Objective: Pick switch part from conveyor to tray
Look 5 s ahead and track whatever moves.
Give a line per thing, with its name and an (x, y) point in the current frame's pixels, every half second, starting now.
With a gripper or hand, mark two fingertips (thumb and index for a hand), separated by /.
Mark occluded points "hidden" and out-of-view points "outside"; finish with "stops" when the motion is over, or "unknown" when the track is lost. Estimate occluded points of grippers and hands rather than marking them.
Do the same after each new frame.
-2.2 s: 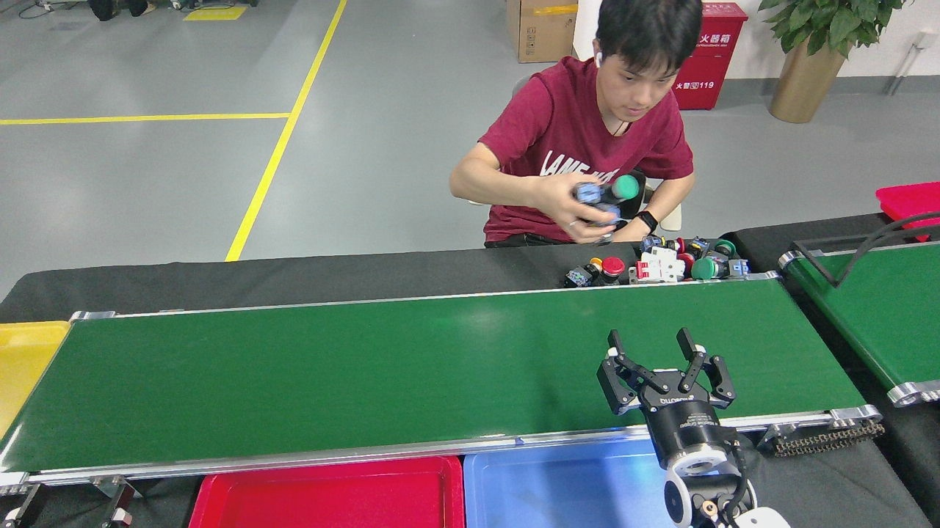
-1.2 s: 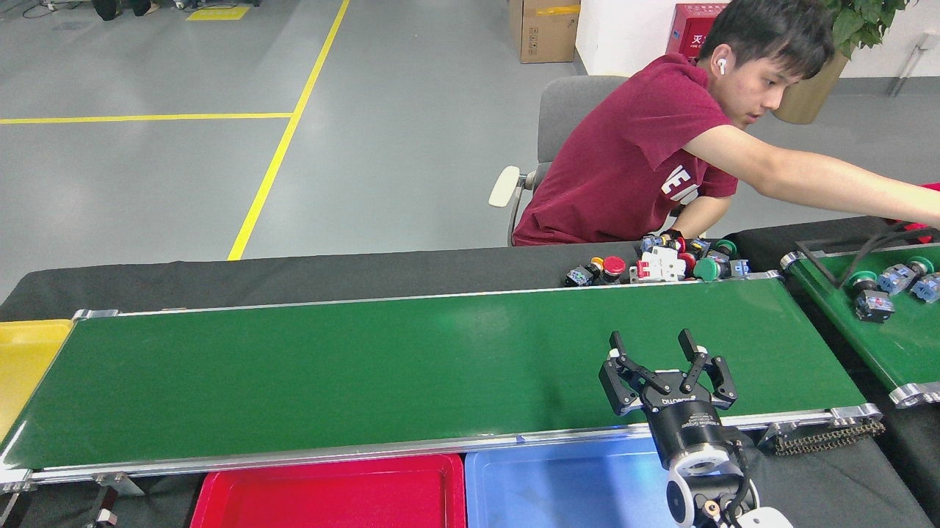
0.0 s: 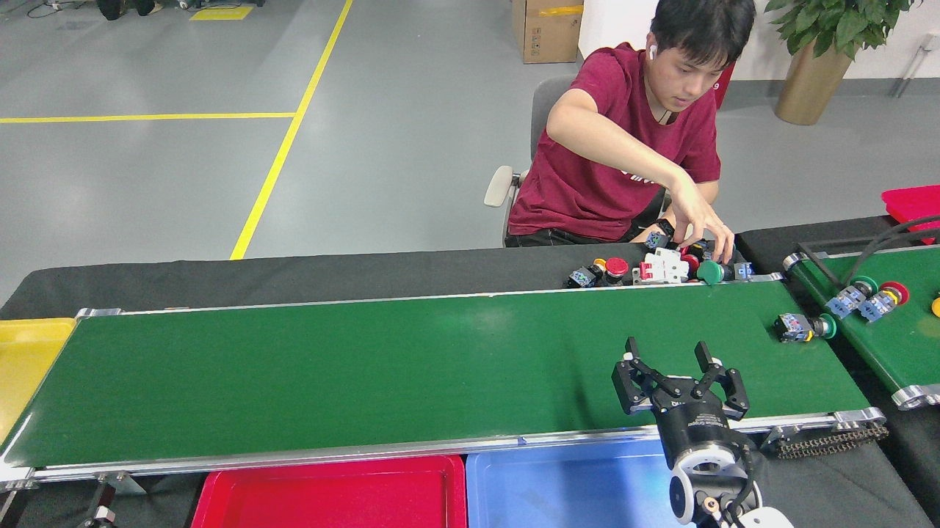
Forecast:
green push-button switch: (805, 327) (773, 328) (758, 333) (765, 337) (748, 328) (602, 351) (455, 449) (421, 512) (412, 519) (406, 522) (414, 519)
red push-button switch: (883, 301) (846, 315) (813, 326) (815, 325) (796, 317) (761, 317) (726, 320) (695, 321) (655, 320) (617, 319) (601, 323)
green push-button switch: (850, 296) (818, 307) (802, 319) (797, 320) (765, 312) (733, 310) (702, 310) (672, 311) (634, 309) (598, 309) (585, 311)
white circuit breaker: (661, 267) (660, 267) (667, 269) (682, 272) (681, 272) (715, 244) (860, 269) (921, 313) (868, 319) (817, 324) (806, 342)
white circuit breaker: (661, 257) (661, 257) (669, 259) (684, 263) (682, 264) (679, 265) (676, 265) (673, 265) (659, 260) (649, 255) (661, 257)
red push-button switch: hidden hidden (743, 230) hidden (900, 295) (880, 296) (817, 315) (769, 327) (728, 323) (691, 321) (677, 328)
red push-button switch: hidden hidden hidden (861, 247) (924, 313) (895, 326) (845, 337) (809, 347) (769, 343) (731, 340) (716, 347)
green push-button switch: hidden hidden hidden hidden hidden (916, 326) (885, 328) (846, 353) (802, 353) (761, 348) (747, 356)
green push-button switch: (724, 271) (723, 271) (731, 274) (745, 278) (743, 277) (739, 275) (735, 273) (732, 273) (720, 266) (711, 259) (726, 254)
red push-button switch: (611, 271) (609, 271) (617, 272) (630, 275) (629, 275) (624, 273) (620, 273) (617, 273) (604, 271) (594, 269) (607, 270)
yellow push-button switch: (938, 304) (913, 302) (888, 311) (862, 326) (822, 332) (788, 333) (754, 333) (725, 333) (685, 330) (648, 328) (633, 333)
hand on the left: (677, 239)/(693, 246) (669, 245)/(701, 254) (721, 228)/(752, 226) outside (649, 252)/(668, 268) (681, 228)/(701, 237) (813, 244)/(835, 249) (711, 236)/(734, 250) (662, 245)/(683, 257) (670, 264)/(689, 270) (696, 270)/(715, 263)
hand on the right: outside outside outside (654, 246)/(648, 253) outside (652, 243)/(646, 251) (650, 243)/(644, 250) (647, 242)/(641, 249) (630, 239)/(624, 247) (616, 237)/(610, 245) (628, 239)/(623, 247)
robot's left gripper: (28, 492)/(107, 486) (24, 492)/(104, 486) (25, 486)/(105, 480) (34, 475)/(112, 470) (55, 455)/(131, 453) (58, 465)/(133, 462) (54, 471)/(130, 468) (49, 473)/(125, 469) (23, 497)/(103, 491) (13, 505)/(94, 497) (21, 495)/(101, 488)
robot's right gripper: (696, 347)/(633, 344) (765, 366)/(701, 353) (784, 355)/(723, 338) (803, 346)/(746, 326) (760, 327)/(746, 324) (640, 298)/(626, 300) (462, 417)/(418, 466) (465, 389)/(420, 439) (676, 346)/(616, 356) (718, 414)/(654, 420) (637, 364)/(576, 367)

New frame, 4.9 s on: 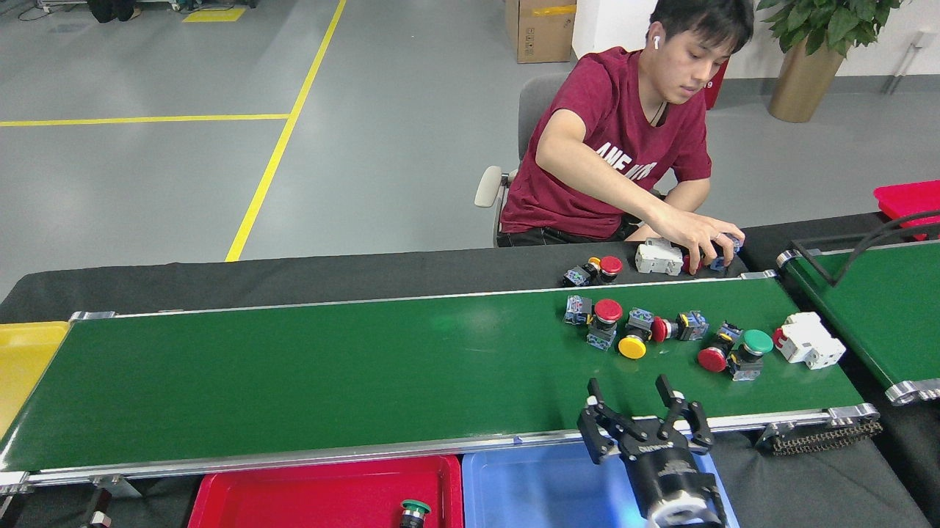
red push-button switch: (604, 323) (591, 326) (573, 328) (500, 373) (412, 456) (387, 496) (374, 500) stops
green push-button switch: (587, 311) (572, 312) (556, 312) (529, 312) (497, 313) (463, 315) (418, 317) (386, 320) (367, 322) (366, 329) (359, 377)
white circuit breaker: (808, 340) (794, 350) (772, 354) (735, 353) (701, 352) (665, 351) (618, 348) (586, 348) (560, 352) (536, 358) (578, 414)
white circuit breaker: (660, 257) (674, 261) (681, 263) (673, 261) (666, 260) (711, 245) (873, 214) (893, 297) (862, 304) (821, 316) (772, 331)
red push-button switch: (680, 327) (663, 332) (641, 334) (607, 332) (573, 332) (538, 333) (492, 335) (461, 336) (434, 338) (413, 342) (396, 366)
red push-button switch: (718, 346) (702, 353) (678, 356) (643, 355) (608, 355) (572, 355) (525, 355) (493, 357) (464, 360) (437, 363) (415, 377)
green push-button switch: (749, 355) (732, 362) (707, 365) (670, 364) (634, 364) (596, 365) (549, 364) (515, 365) (486, 368) (458, 371) (438, 382)
red push-button switch: (707, 260) (798, 240) (897, 241) (869, 292) (843, 305) (809, 323) (764, 334) (733, 334) (708, 338) (685, 341) (656, 344)
green push-button switch: (723, 254) (809, 228) (923, 232) (927, 295) (899, 298) (856, 303) (789, 315) (768, 327) (744, 332) (721, 337) (693, 340)
green push-button switch: hidden hidden (742, 258) (803, 222) (897, 205) (872, 277) (822, 282) (790, 306) (761, 316) (739, 322) (712, 323)
red push-button switch: (605, 270) (620, 273) (626, 274) (619, 272) (613, 271) (607, 270) (587, 267) (583, 266) (606, 265) (696, 234) (814, 216)
yellow push-button switch: (636, 333) (618, 323) (595, 305) (564, 304) (532, 304) (498, 305) (454, 307) (423, 310) (403, 310) (396, 307) (378, 305)
yellow push-button switch: (582, 273) (595, 275) (601, 275) (594, 274) (589, 274) (583, 273) (563, 270) (560, 269) (585, 267) (681, 239) (799, 225)
hand on the left: (692, 270)/(711, 263) (786, 256)/(808, 243) (886, 223)/(906, 212) (871, 204)/(887, 198) (806, 216)/(827, 207) (694, 237)/(711, 254) (791, 206)/(814, 217) (611, 229)/(627, 240) (566, 267)/(579, 277) (667, 249)/(687, 251) (773, 208)/(797, 207)
hand on the right: (626, 239)/(620, 246) (643, 242)/(637, 249) (651, 243)/(645, 250) (643, 241)/(637, 249) (633, 241)/(627, 248) (626, 240)/(621, 247) (603, 236)/(597, 243) (601, 235)/(595, 243) (601, 235)/(595, 243) outside (603, 236)/(597, 244)
robot's left gripper: (21, 497)/(101, 490) (48, 468)/(125, 466) (59, 465)/(134, 463) (42, 479)/(120, 475) (41, 479)/(119, 475) (85, 456)/(158, 460) (279, 334)/(334, 353) (337, 323)/(387, 343) (329, 322)/(378, 336) (355, 323)/(368, 326) (355, 386)/(364, 392)
robot's right gripper: (650, 375)/(588, 379) (629, 336)/(574, 331) (574, 321)/(572, 321) (468, 374)/(465, 376) (422, 436)/(371, 483) (533, 324)/(479, 348) (687, 369)/(621, 376) (667, 415)/(606, 434) (597, 367)/(539, 379) (528, 347)/(524, 348) (574, 427)/(568, 432)

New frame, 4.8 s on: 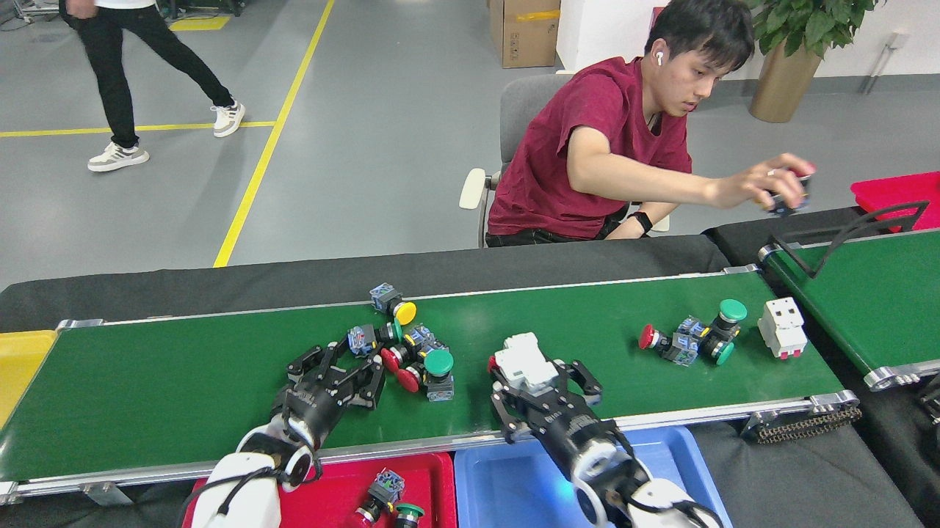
red push-button switch: (379, 497) (373, 501) (385, 506) (398, 502) (381, 508) (380, 507) (386, 503) (386, 502) (386, 502) (381, 505) (375, 503)
green push-button switch: (374, 337) (334, 438) (292, 499) (305, 494) (288, 503) (291, 500) (297, 497) (295, 496) (294, 496) (294, 496) (286, 500)
white circuit breaker: (524, 365) (661, 490) (671, 507) (680, 513) (664, 511) stops
white circuit breaker: (781, 327) (756, 338) (739, 346) (731, 358) (674, 353) (642, 355) (624, 359) (602, 361) (577, 364) (548, 366) (512, 370)
red push-button switch: (402, 346) (386, 396) (357, 403) (340, 401) (281, 415) (247, 418) (224, 414) (191, 416) (196, 450) (256, 506) (288, 522)
red push-button switch: (419, 365) (410, 396) (384, 402) (365, 401) (307, 414) (273, 417) (249, 412) (216, 416) (221, 453) hidden hidden
green push-button switch: (439, 374) (436, 394) (409, 399) (390, 399) (331, 410) (295, 414) (272, 410) (243, 399) (222, 405) (202, 421) (158, 426)
red push-button switch: (670, 343) (635, 345) (613, 350) (600, 356) (546, 356) (516, 358) (491, 352) (461, 355) (431, 358) (401, 361) (365, 367)
green push-button switch: (707, 340) (673, 339) (651, 345) (638, 353) (585, 351) (555, 353) (537, 354) (518, 359) (454, 430) (385, 503) (391, 507)
green push-button switch: (726, 323) (691, 323) (669, 328) (660, 337) (603, 334) (573, 336) (556, 331) (535, 330) (468, 396) hidden hidden
red push-button switch: (790, 188) (852, 260) (856, 281) (809, 358) (757, 369) (729, 377) (710, 384) (678, 386) (647, 388) (617, 392) (582, 395)
yellow push-button switch: (392, 304) (357, 308) (334, 309) (324, 307) (267, 319) (238, 321) (223, 318) (194, 321) (166, 324) (139, 328) (102, 335)
yellow push-button switch: (784, 198) (821, 268) (821, 286) (817, 318) (762, 318) (734, 323) (720, 330) (690, 332) (662, 334) (636, 337) (603, 339)
hand on the left: (770, 205)/(795, 204) (778, 212)/(802, 212) (474, 243)/(487, 247) (487, 248)/(499, 251) (461, 248)/(472, 251) (460, 248)/(471, 251) (470, 248)/(482, 251) (470, 248)/(482, 251) (469, 248)/(481, 251) (468, 248)/(479, 251) (462, 248)/(474, 251)
hand on the right: (604, 238)/(598, 245) (602, 235)/(596, 244) (606, 236)/(602, 245) (618, 241)/(615, 249) (585, 237)/(582, 246) (585, 236)/(582, 245) (595, 238)/(592, 246) (595, 238)/(592, 246) (594, 238)/(591, 246) (593, 238)/(590, 246) (587, 237)/(584, 246)
robot's left gripper: (365, 342)/(374, 345) (302, 430)/(341, 465) (254, 487)/(310, 520) outside (162, 480)/(234, 470) (218, 442)/(289, 446) (199, 430)/(268, 431) (178, 410)/(243, 408) (198, 433)/(205, 434) (238, 509)/outside (117, 525)/outside
robot's right gripper: (520, 361)/(515, 363) (654, 487)/(643, 496) (708, 478)/(654, 513) (661, 349)/(601, 356) (681, 407)/(619, 421) (626, 386)/(565, 400) (566, 344)/(518, 352) (534, 341)/(530, 342) (454, 406)/(442, 416) (444, 437)/(397, 494) (633, 380)/(575, 399)

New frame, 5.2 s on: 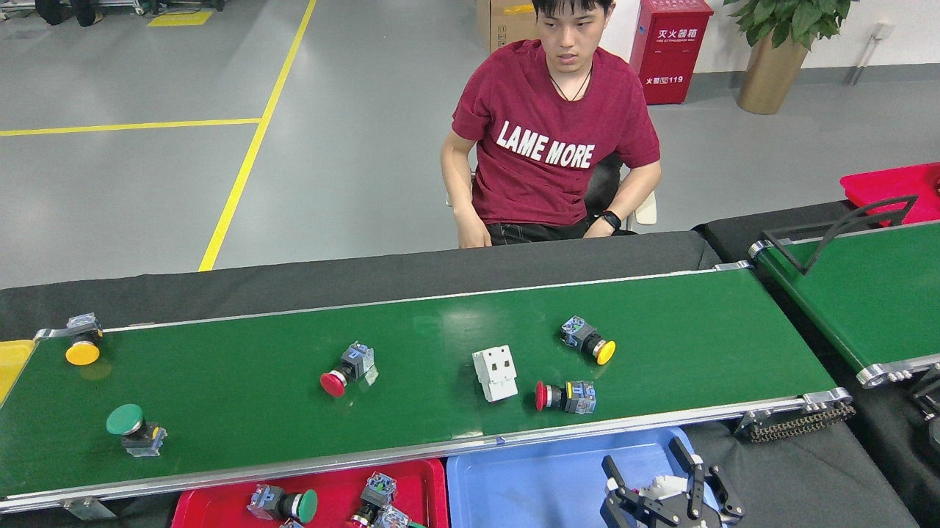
green push-button switch: (282, 503) (284, 501) (288, 496) (282, 498) (279, 502) (280, 502) (282, 502) (286, 499) (290, 496) (296, 493) (299, 493)
white circuit breaker: (495, 373) (465, 375) (437, 375) (399, 382) (361, 388) (328, 392) (296, 397) (270, 398) (241, 399) (215, 397) (239, 410)
red push-button switch: (294, 525) (294, 525) (295, 524) (292, 524) hidden hidden hidden (309, 525) (312, 525) stops
green push-button switch: (137, 430) (103, 433) (77, 428) (65, 435) (91, 449) hidden hidden hidden (271, 527) stops
red push-button switch: (348, 370) (318, 373) (293, 371) (254, 377) (217, 383) (184, 387) (154, 390) (131, 390) (122, 386) (161, 386) (234, 454)
red push-button switch: (566, 396) (535, 398) (509, 377) (483, 397) (429, 483) hidden hidden hidden hidden hidden hidden
yellow push-button switch: (84, 339) (56, 340) (46, 336) (20, 352) (2, 382) (2, 383) (2, 382) (3, 377) (6, 372) (10, 366) (15, 363)
yellow push-button switch: (587, 340) (560, 343) (535, 345) (503, 346) (471, 350) (442, 354) (414, 358) (390, 360) (365, 362) (339, 363) (313, 365)
hand on the left: (458, 248)/(470, 251) (460, 248)/(472, 251) (464, 248)/(476, 251) (459, 248)/(471, 251) (454, 248)/(466, 251) (457, 248)/(468, 251) (459, 248)/(471, 251) (463, 248)/(475, 251) (467, 248)/(479, 251) (474, 248)/(486, 251) (478, 248)/(490, 251)
hand on the right: (583, 236)/(580, 245) (585, 236)/(582, 245) (589, 238)/(586, 246) (584, 236)/(581, 245) (579, 236)/(576, 245) (582, 236)/(579, 245) (584, 237)/(581, 245) (588, 238)/(585, 246) (592, 238)/(589, 247) (599, 239)/(596, 248) (604, 239)/(601, 248)
robot's left gripper: outside (42, 474)/(120, 465) (44, 448)/(117, 438) (70, 439)/(77, 438) (96, 487)/(140, 499) outside (61, 509)/(132, 517) (75, 398)/(138, 407) (110, 365)/(146, 370) (176, 374)/(179, 375) (255, 433)/(260, 437)
robot's right gripper: (668, 444)/(607, 462) (581, 399)/(524, 417) (515, 367)/(508, 369) (502, 360)/(497, 362) (436, 468)/outside (532, 379)/(484, 417) (716, 419)/(661, 440) (733, 476)/(680, 503) (750, 417)/(690, 428) (731, 416)/(671, 425) (729, 416)/(669, 425)

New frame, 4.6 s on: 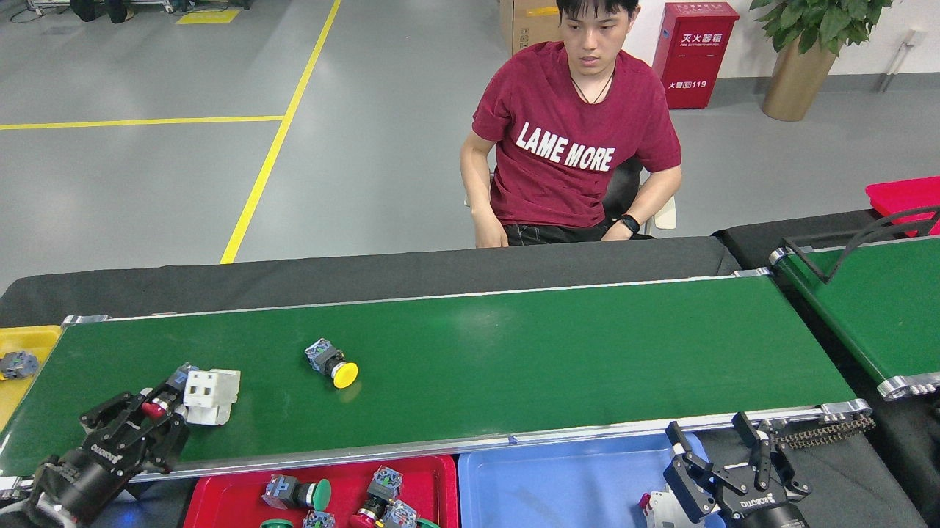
white circuit breaker: (211, 396) (251, 416) (225, 417) (194, 416) (161, 412) (134, 399) (138, 390) (255, 409) (475, 477) (539, 510) (549, 510)
red push-button switch: (169, 393) (260, 478) (320, 512) (348, 525) stops
yellow push-button switch: (12, 365) (16, 362) (22, 358) (29, 354) stops
yellow push-button switch: (332, 364) (305, 365) (280, 365) (252, 365) (223, 365) (195, 365) (179, 366) (157, 368) (120, 373) (87, 375) (59, 373)
hand on the left: (476, 248)/(488, 251) (479, 248)/(490, 251) (485, 248)/(497, 251) stops
hand on the right: (601, 239)/(598, 248) (605, 239)/(602, 248) (611, 240)/(608, 249) stops
robot's left gripper: (189, 388)/(191, 390) (269, 464)/(289, 483) (230, 469)/(288, 504) (143, 479)/(217, 483) (142, 444)/(213, 441) (104, 410)/(158, 403) (114, 396)/(117, 395) (241, 425)/(245, 426) (465, 482)/(473, 491) (493, 489)/outside (211, 457)/(279, 467)

